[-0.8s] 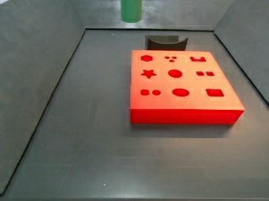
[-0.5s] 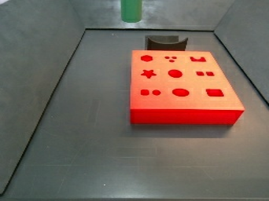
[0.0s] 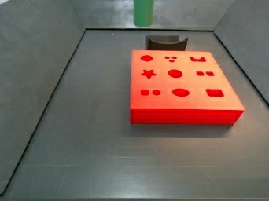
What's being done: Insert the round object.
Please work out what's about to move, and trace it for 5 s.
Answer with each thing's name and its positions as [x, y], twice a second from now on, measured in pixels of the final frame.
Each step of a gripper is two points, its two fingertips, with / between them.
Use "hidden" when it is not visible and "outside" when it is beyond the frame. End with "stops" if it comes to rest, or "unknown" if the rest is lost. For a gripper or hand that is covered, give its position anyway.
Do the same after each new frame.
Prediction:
green cylinder: [143, 13] [161, 19] [176, 31] [186, 36] [190, 37] [187, 42] [182, 46] [179, 52] [178, 53] [180, 56] [177, 61]
gripper: outside outside [185, 26]/[166, 27] [195, 29]/[176, 31] [199, 31]/[181, 33] [197, 36]/[179, 37] [191, 41]/[173, 41] [188, 46]/[171, 46] [187, 49]/[170, 49] [190, 51]/[173, 51] [185, 57]/[169, 57]

